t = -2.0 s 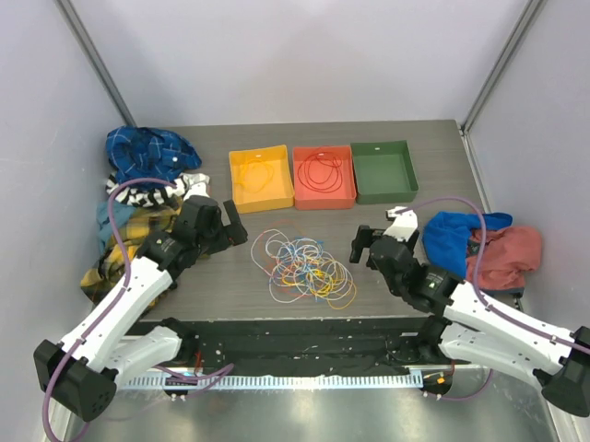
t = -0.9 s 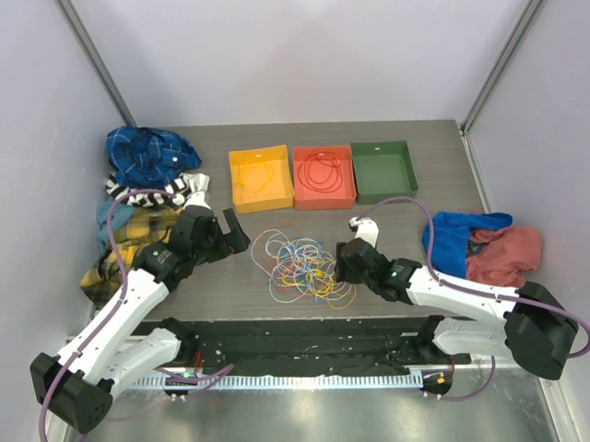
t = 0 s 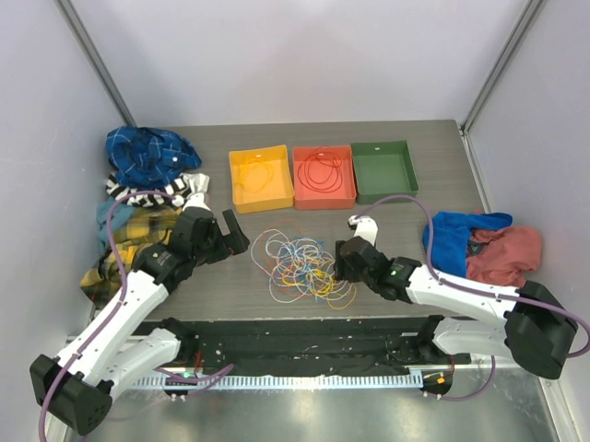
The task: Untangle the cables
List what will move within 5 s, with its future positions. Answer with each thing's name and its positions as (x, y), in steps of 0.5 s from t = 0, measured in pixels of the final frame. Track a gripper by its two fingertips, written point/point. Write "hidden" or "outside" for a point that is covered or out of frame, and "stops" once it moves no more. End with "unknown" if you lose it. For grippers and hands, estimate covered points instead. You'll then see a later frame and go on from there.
blue cable: (303, 264) (303, 264) (303, 264) (303, 264) (307, 251) (380, 183) (373, 204) (373, 158) hidden hidden (384, 175)
robot's left gripper: (217, 250)/(247, 240) (220, 252)/(250, 241) (221, 253)/(250, 243) (221, 256)/(250, 245) (231, 252)/(260, 243) (248, 232)/(278, 225) (240, 234)/(270, 227) (231, 239)/(261, 233) (219, 245)/(250, 237) (219, 248)/(251, 240) (221, 249)/(253, 242)
robot's right gripper: (336, 266)/(354, 265) (325, 269)/(339, 266) (312, 269)/(326, 265) (311, 275)/(313, 274) (324, 206)/(324, 206) (394, 146)/(394, 146) (375, 184)/(376, 184) (379, 135)/(380, 135) (386, 103)/(387, 103) (391, 112)/(391, 113) (376, 131)/(401, 142)

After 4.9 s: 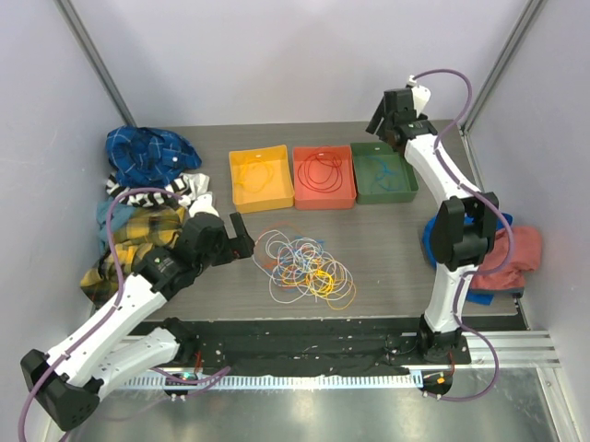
white cable: (293, 257) (293, 257) (293, 257) (293, 257) (293, 257) (293, 257) (293, 257) (294, 254) (304, 235) (321, 216) (339, 207)
blue cable: (301, 257) (301, 257) (301, 257) (301, 257) (301, 257) (301, 257) (301, 257) (301, 256) (306, 250) (314, 251) (320, 251)
red cable: (282, 255) (282, 255) (282, 255) (282, 255) (282, 255) (282, 255) (282, 255) (282, 254) (284, 249) (287, 244) (289, 240)
robot's right gripper: (376, 128)/(400, 139) (349, 140)/(373, 147) (320, 245)/(331, 244) (310, 250)/(320, 248) (311, 252)/(315, 252) (313, 246)/(322, 245) (314, 253)/(321, 252) (316, 251)/(317, 251) (334, 173)/(334, 173) (369, 145)/(369, 145) (380, 180)/(380, 180)

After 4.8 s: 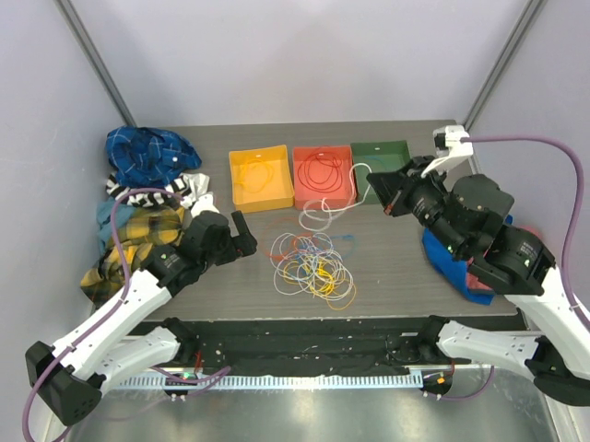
white cable: (334, 203) (350, 217) (367, 232) (370, 240) (371, 245) stops
blue cable: (320, 251) (320, 251) (320, 251) (320, 251) (320, 251) (320, 251) (320, 251) (321, 249) (331, 208) (349, 134) (338, 157)
red cable: (289, 240) (289, 240) (289, 240) (289, 240) (289, 240) (289, 240) (289, 240) (289, 240) (290, 237) (294, 231) (295, 226)
robot's right gripper: (372, 173)/(372, 173) (391, 182)/(391, 183) (386, 202)/(386, 202) (382, 214)/(405, 220) (353, 222)/(374, 230) (323, 212)/(340, 218) (314, 230)/(323, 232) (319, 236)/(320, 237) (332, 142)/(332, 142) (372, 81)/(372, 81) (352, 128)/(352, 128)

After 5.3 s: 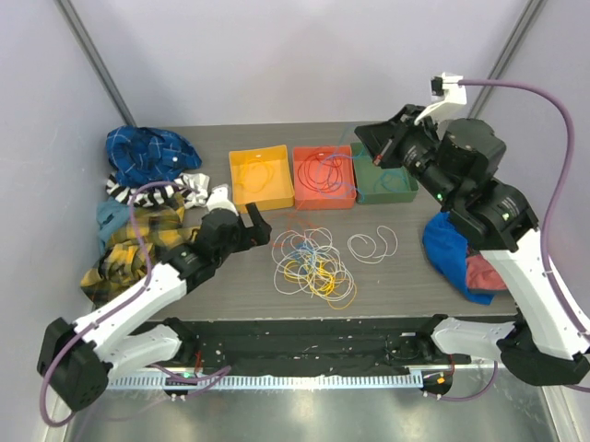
blue cable: (341, 166) (348, 180) (351, 181) (351, 181) (352, 176) (369, 162) (388, 162) (382, 158) (378, 163) (377, 167) hidden
red cable: (300, 221) (302, 221) (303, 222) (303, 221) (298, 217) (270, 221) (261, 237) (259, 241) (259, 242) (259, 242) (256, 227)
robot's left gripper: (240, 233)/(269, 226) (269, 212)/(298, 213) (280, 214)/(307, 218) (289, 220)/(311, 227) (291, 214)/(292, 214) (223, 214)/(223, 214) (224, 221)/(225, 220) (223, 230)/(224, 230) (225, 238)/(225, 238) (229, 237)/(229, 237) (229, 213)/(230, 213)
robot's right gripper: (360, 129)/(360, 129) (365, 138)/(365, 138) (370, 140)/(370, 140) (369, 141)/(369, 141) (375, 141)/(375, 141) (409, 122)/(410, 122) (401, 120)/(402, 120) (391, 98)/(391, 98) (399, 109)/(400, 109) (374, 140)/(400, 149) (322, 189)/(347, 188)

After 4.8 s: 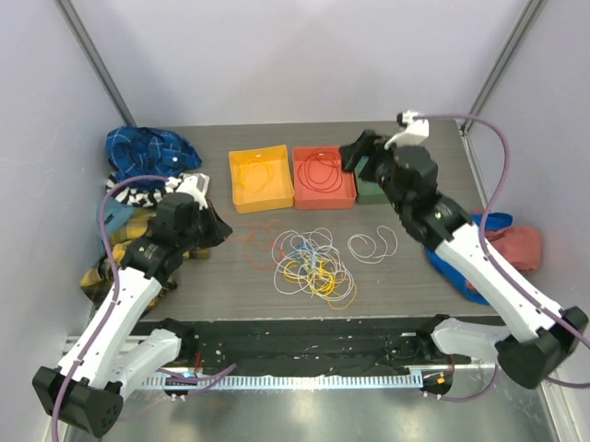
red cable: (259, 242) (252, 211) (252, 238) (252, 251) stops
white cable: (306, 250) (306, 250) (306, 250) (306, 250) (326, 236) (330, 235) stops
blue cable: (303, 251) (303, 251) (303, 251) (303, 251) (326, 236) (337, 248) (341, 254) hidden hidden hidden hidden
robot's left gripper: (230, 229)/(230, 229) (230, 190)/(231, 190) (216, 235)/(219, 235) (210, 240)/(222, 236) (211, 243)/(224, 238) (224, 242)/(234, 238) (235, 246)/(246, 243) (235, 245)/(246, 242) (225, 249)/(237, 245) stops
robot's right gripper: (342, 149)/(369, 153) (303, 218)/(327, 214) (301, 239)/(323, 233) (309, 247)/(314, 246) (331, 201)/(332, 201) (366, 205)/(366, 204) (340, 228)/(362, 227) (309, 261)/(327, 255) (301, 267)/(314, 261) (319, 274)/(331, 270) (329, 258)/(329, 258)

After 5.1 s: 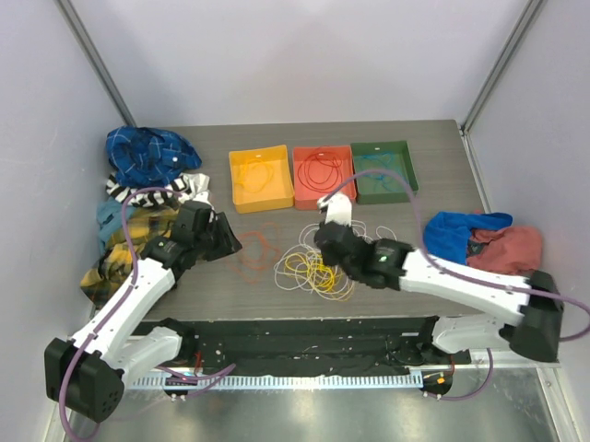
white cable: (313, 271) (327, 251) (320, 261) (314, 263) (313, 263) (313, 263) (313, 263) (313, 263) (313, 263) (313, 256) (313, 257)
robot's right gripper: (325, 243)/(325, 243) (356, 198)/(357, 198) (296, 230)/(296, 229) (262, 241)/(287, 230) (338, 270)/(361, 269) (333, 277)/(345, 276) (330, 267)/(341, 266) (326, 264)/(338, 263) (324, 270)/(333, 269) (328, 245)/(328, 245) (327, 169)/(336, 168)

